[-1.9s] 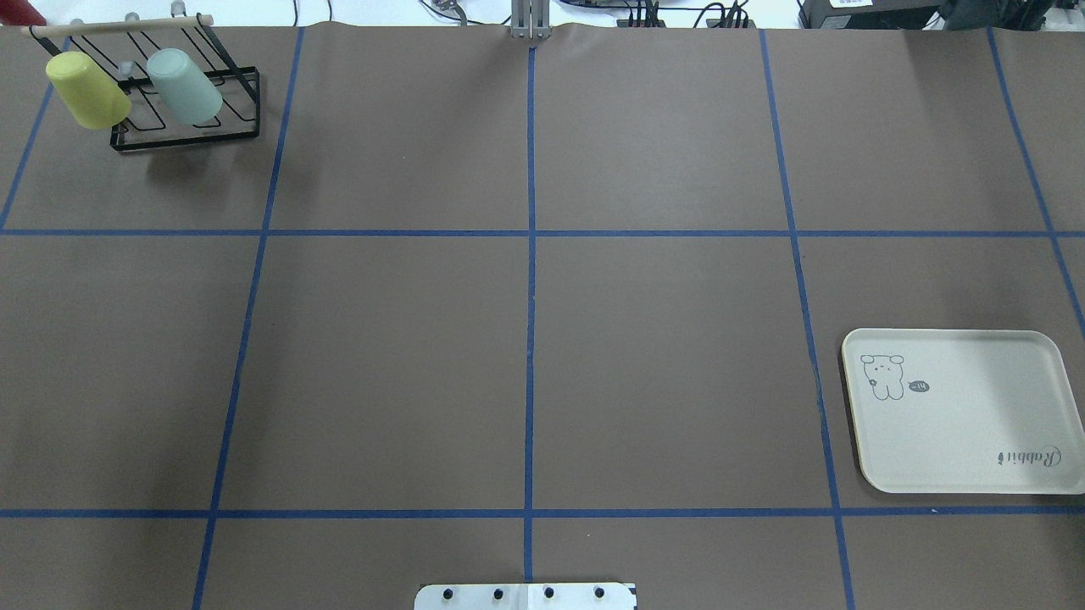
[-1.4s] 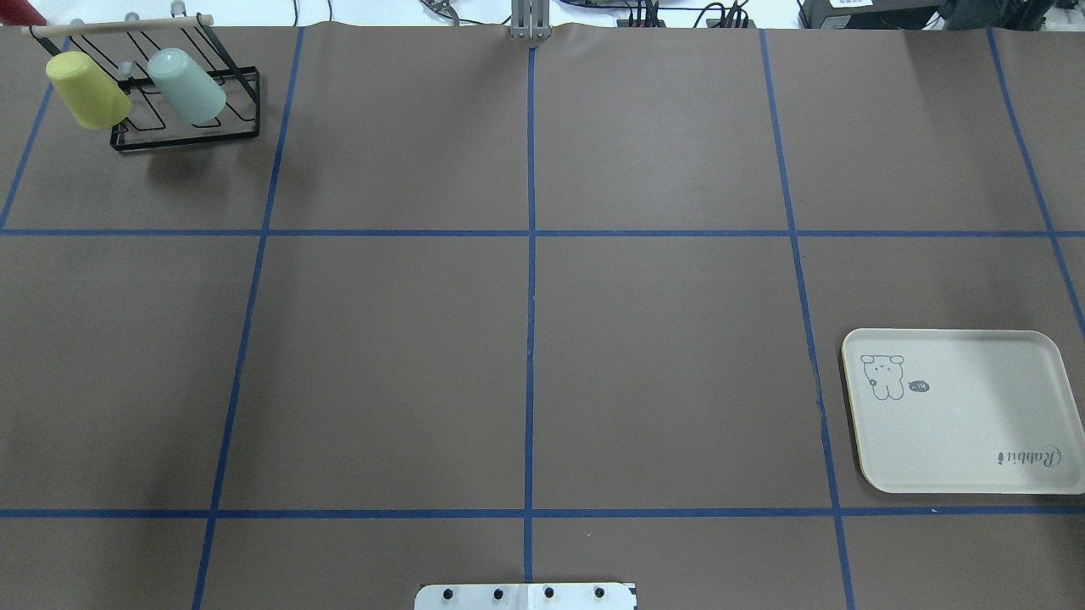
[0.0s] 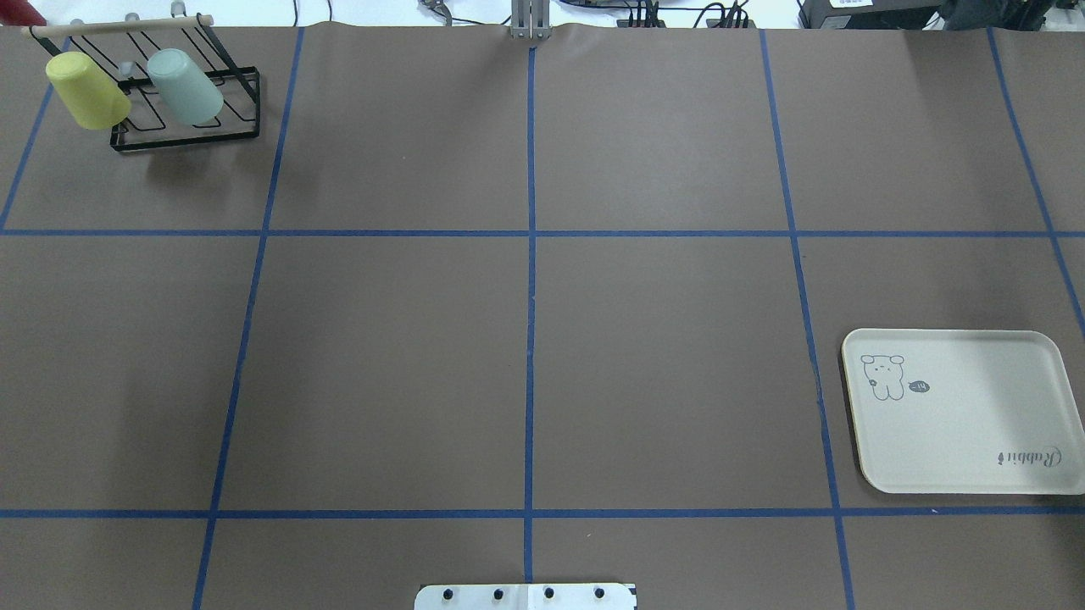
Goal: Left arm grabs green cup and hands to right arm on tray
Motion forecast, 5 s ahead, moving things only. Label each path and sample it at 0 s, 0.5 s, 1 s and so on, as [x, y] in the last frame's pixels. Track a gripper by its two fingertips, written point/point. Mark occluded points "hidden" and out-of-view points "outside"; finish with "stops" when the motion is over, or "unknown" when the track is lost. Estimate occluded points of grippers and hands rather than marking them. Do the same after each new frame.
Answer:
robot's left gripper: outside outside/[40, 171] [81, 130]/[151, 128] [116, 98]/[184, 97] [133, 84]/[199, 84] [135, 81]/[200, 82] [135, 78]/[200, 80] [138, 76]/[203, 78] [141, 73]/[205, 76] [141, 72]/[202, 76] [152, 69]/[198, 72]

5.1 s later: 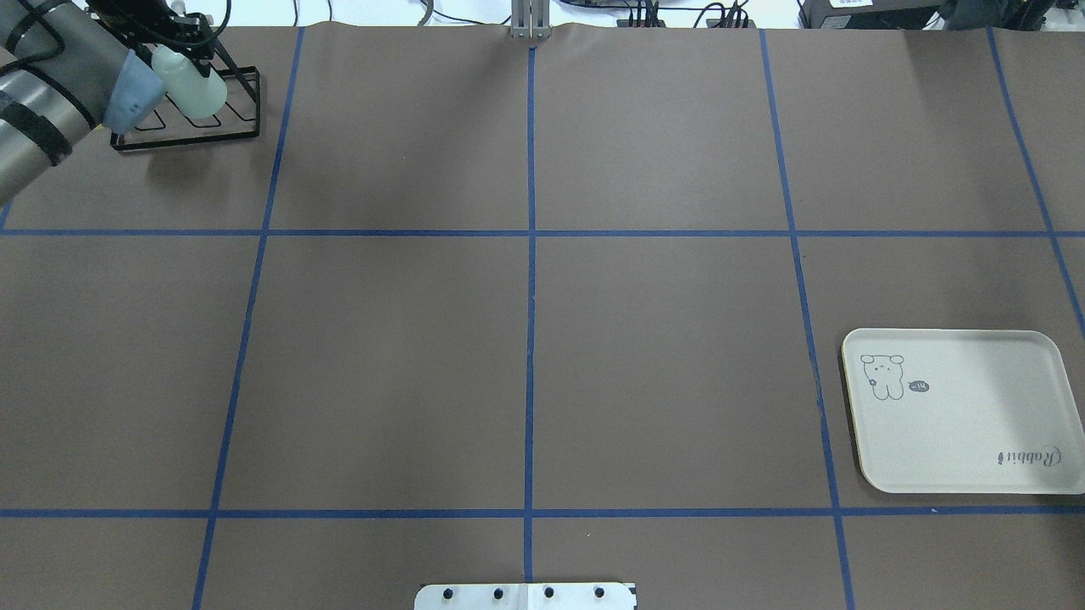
pale green cup: [188, 80] [154, 42] [139, 34] [294, 98] [449, 161] [526, 185] [557, 185] [562, 172] [563, 159] [559, 154] [570, 145]
robot's left gripper: [151, 65]/[197, 68] [101, 19]/[153, 20] [79, 9]/[137, 5] [245, 102]/[299, 74] [427, 192]/[473, 147] [500, 209]/[538, 161] [525, 206]/[557, 153] [532, 192]/[557, 134] [535, 187]/[554, 124] [536, 188]/[541, 114] [552, 187]/[551, 103]
robot's right gripper: outside outside outside outside [1076, 227]/outside [958, 168]/[1000, 163] [821, 117]/[875, 126] [739, 113]/[794, 140] [704, 124]/[745, 161] [688, 122]/[714, 178] [663, 136]/[667, 206]

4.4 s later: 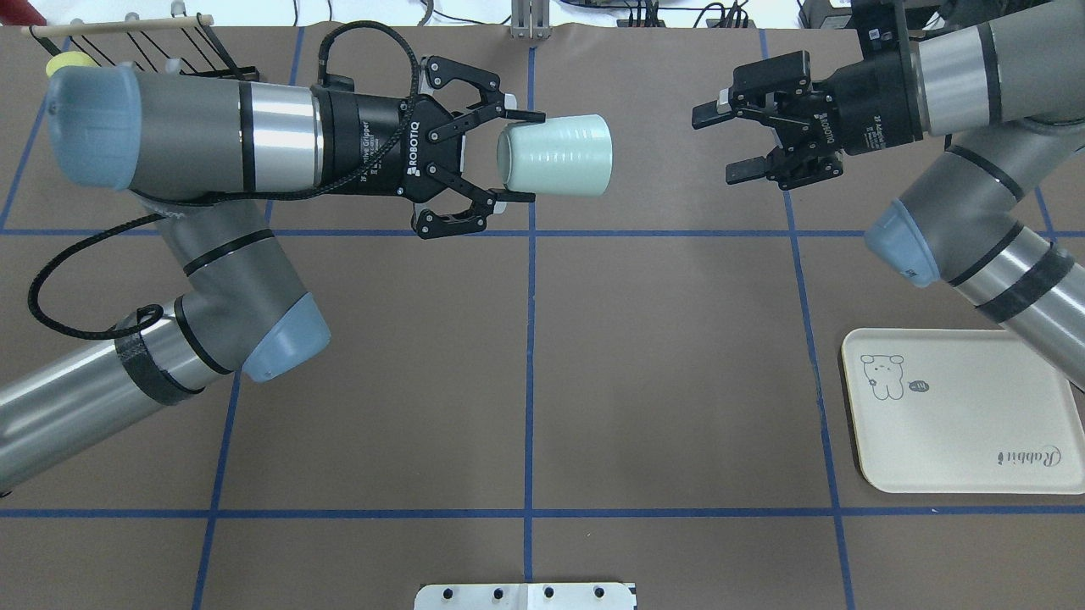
pale green cup: [556, 156] [567, 148] [593, 145] [644, 154] [653, 150] [666, 155] [672, 163] [689, 176] [726, 175] [773, 166] [843, 173]
robot's left gripper: [532, 190]/[541, 119] [547, 183]/[547, 102] [567, 198]/[565, 109] [622, 208]/[617, 116] [635, 199]/[629, 108] [641, 201]/[635, 113] [649, 215]/[643, 128] [636, 235]/[628, 112] [561, 224]/[566, 106] [434, 191]/[460, 102] [306, 182]/[336, 112]
robot's right gripper: [693, 122]/[724, 173] [666, 131]/[675, 200] [673, 144]/[664, 218] [675, 150]/[656, 227] [682, 167]/[659, 237] [675, 187]/[659, 230] [670, 203]/[663, 220] [678, 212]/[677, 215] [706, 205]/[705, 208] [747, 194]/[747, 196] [865, 157]/[866, 159]

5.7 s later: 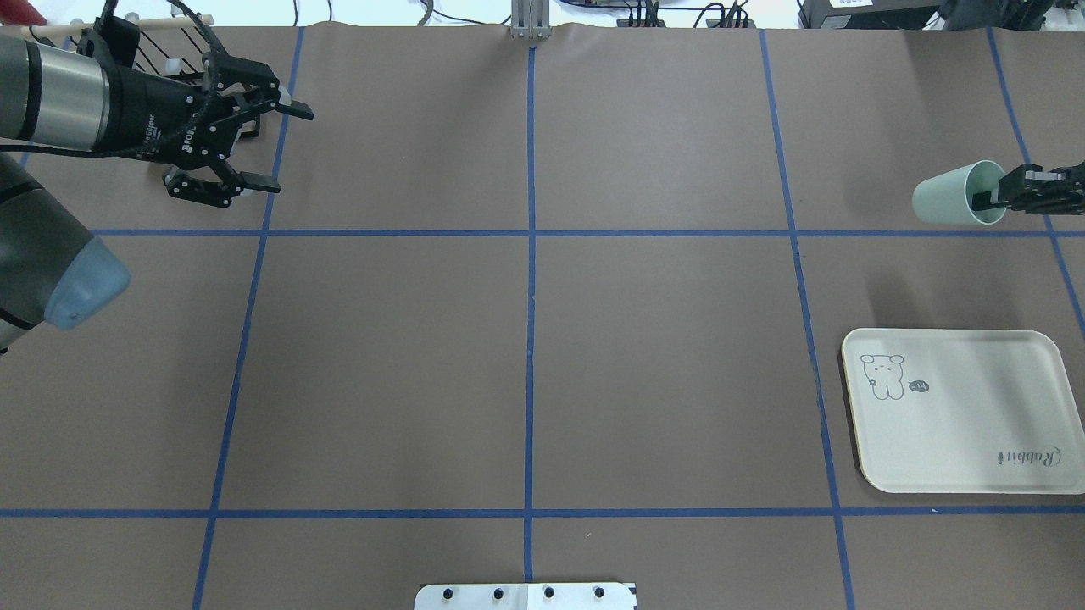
pale green cup: [960, 195] [1000, 276] [1020, 344] [1006, 380] [996, 387] [986, 395] stops
robot's left gripper: [276, 182]/[307, 116] [266, 180]/[298, 117] [265, 181]/[296, 119] [265, 181]/[297, 119] [266, 180]/[298, 118] [266, 179]/[298, 117] [260, 172]/[292, 109] [205, 144]/[243, 91] [16, 120]/[72, 101] outside outside
robot's right gripper: [967, 202]/[969, 203] [1011, 259]/[1013, 259] [1037, 349]/[1039, 349] [1022, 384]/[1024, 384] [1005, 398]/[1007, 397] [994, 397]/[1003, 396] [996, 379]/[1039, 374] [1063, 318]/outside outside outside outside

